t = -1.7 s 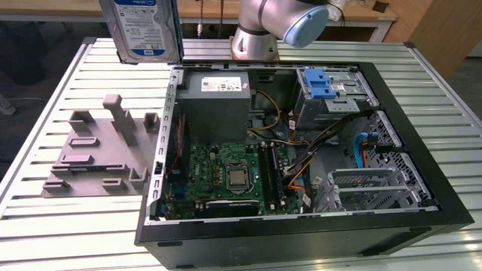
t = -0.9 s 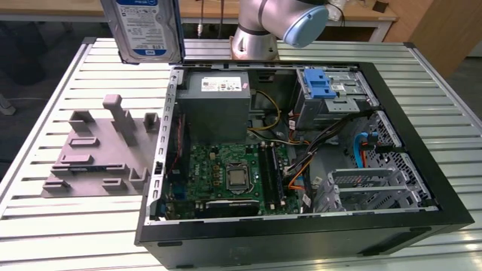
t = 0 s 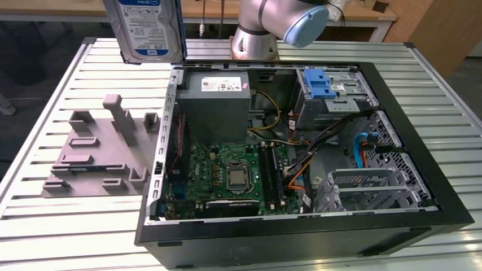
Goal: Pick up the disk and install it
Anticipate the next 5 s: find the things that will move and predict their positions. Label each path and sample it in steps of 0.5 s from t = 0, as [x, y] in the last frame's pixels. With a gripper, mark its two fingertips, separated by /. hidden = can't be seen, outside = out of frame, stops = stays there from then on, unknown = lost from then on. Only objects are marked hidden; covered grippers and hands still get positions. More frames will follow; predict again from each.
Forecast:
hard disk in blue caddy: [146, 21] [147, 21] [148, 22] [148, 23] [148, 23] [150, 23] [151, 24] [151, 25] [152, 25] stops

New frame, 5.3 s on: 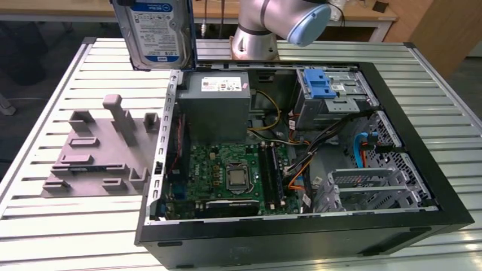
hard disk in blue caddy: [156, 28] [157, 29] [159, 30] [161, 31] [164, 32] [166, 33] [168, 34] [170, 36] [173, 37] [176, 38] [180, 38]
robot gripper: [126, 4]/[130, 0] [127, 5]/[131, 1] [129, 6]/[133, 1] [132, 7]/[136, 2] [135, 8]/[140, 2] [137, 9]/[142, 4] [139, 11]/[144, 5] [142, 12]/[146, 6] [145, 14]/[149, 7] [148, 15]/[152, 8] [152, 16]/[155, 9]

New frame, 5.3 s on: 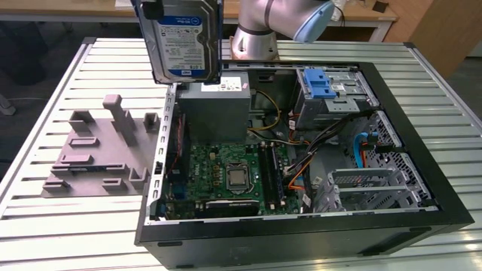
hard disk in blue caddy: [182, 39] [185, 40] [189, 41] [192, 42] [196, 42] [199, 43] [200, 43] [201, 43] [203, 43] [207, 44] [214, 45]
robot gripper: [154, 17]/[157, 10] [158, 18]/[161, 11] [162, 18]/[165, 12] [166, 19]/[169, 12] [169, 19]/[172, 13] [173, 20]/[176, 13] [174, 20]/[177, 14] [174, 21]/[177, 14] [176, 21]/[179, 15] [182, 22]/[184, 16] [189, 23]/[191, 17]

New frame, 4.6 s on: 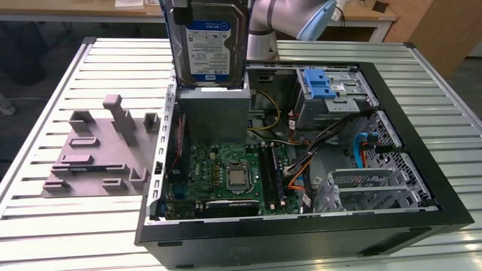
hard disk in blue caddy: [209, 44] [216, 45] [222, 46] [227, 47] [231, 48] [234, 49] [237, 51] [241, 52] [244, 53] [247, 54] [250, 55]
robot gripper: [183, 23]/[185, 16] [190, 24]/[192, 17] [196, 25]/[198, 18] [202, 26]/[203, 20] [207, 27]/[208, 20] [210, 28]/[212, 21] [214, 31]/[215, 23] [218, 32]/[218, 25] [221, 34]/[222, 26] [225, 35]/[225, 28] [228, 36]/[229, 29]

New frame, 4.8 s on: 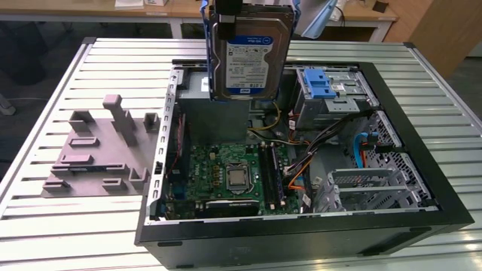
hard disk in blue caddy: [249, 55] [251, 55] [254, 55] [257, 55] [260, 56] [262, 56] [262, 57] [262, 58] [262, 59] [262, 61] [263, 64]
robot gripper: [227, 36]/[227, 29] [230, 36]/[230, 29] [233, 36]/[233, 29] [236, 37]/[236, 29] [239, 37]/[239, 29] [240, 37]/[240, 30] [240, 38]/[240, 31] [240, 39]/[240, 32] [240, 41]/[240, 33] [240, 43]/[240, 35] [241, 46]/[241, 38]

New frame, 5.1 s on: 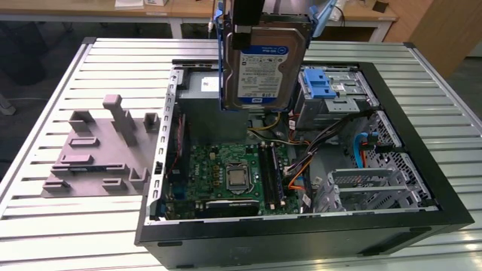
hard disk in blue caddy: [263, 65] [264, 68] [266, 70] [272, 73] [277, 75] [282, 77] [285, 80] [289, 85] [295, 92] [301, 98] [307, 105]
robot gripper: [241, 47]/[241, 39] [242, 49]/[242, 42] [245, 52]/[245, 45] [251, 55]/[250, 47] [257, 57]/[256, 49] [262, 60]/[261, 52] [264, 63]/[263, 55] [268, 69]/[267, 61] [274, 77]/[273, 68] [280, 85]/[278, 76] [286, 93]/[284, 84]

